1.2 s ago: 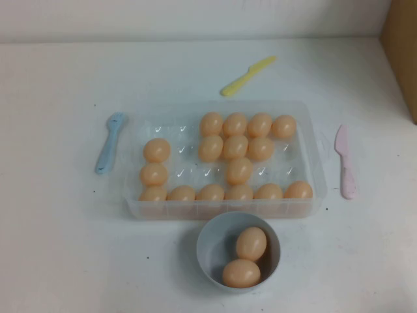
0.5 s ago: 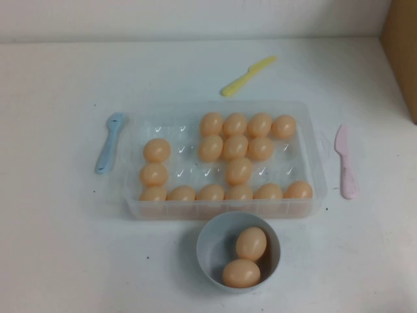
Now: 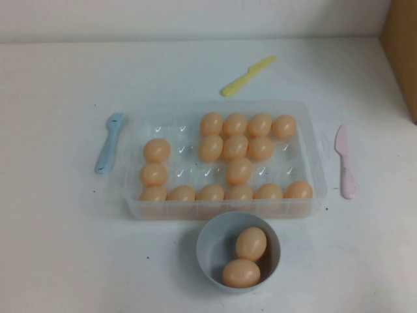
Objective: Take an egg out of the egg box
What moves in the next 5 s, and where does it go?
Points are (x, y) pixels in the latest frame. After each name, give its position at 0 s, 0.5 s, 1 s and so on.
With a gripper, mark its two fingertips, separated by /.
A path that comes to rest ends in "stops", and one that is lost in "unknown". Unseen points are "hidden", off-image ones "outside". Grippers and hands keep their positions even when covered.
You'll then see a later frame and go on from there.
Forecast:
brown egg: (261, 149) (261, 149) (261, 149) (261, 149) (261, 149) (261, 149) (261, 149) (261, 149) (261, 149) (252, 177) (244, 205)
robot's right gripper: outside outside outside (395, 152)/(395, 152) (336, 110)/(336, 110) (273, 136)/(281, 130) (254, 150)/(267, 132) (252, 157)/(264, 141) (252, 156)/(262, 142) (252, 96)/(267, 83) (247, 186)/(262, 170)

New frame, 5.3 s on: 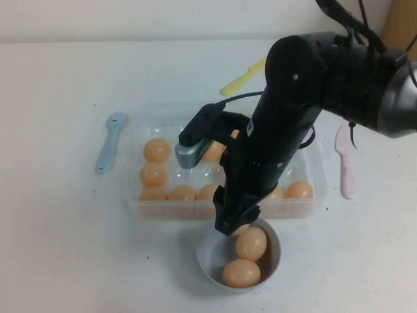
brown egg: (238, 222) (238, 230) (227, 241) stops
robot's right gripper: (224, 228)/(236, 208) (222, 240)/(234, 220) (211, 247)/(225, 223) (236, 223)/(239, 218) (277, 157)/(277, 157) (354, 178)/(354, 178) outside outside outside outside outside

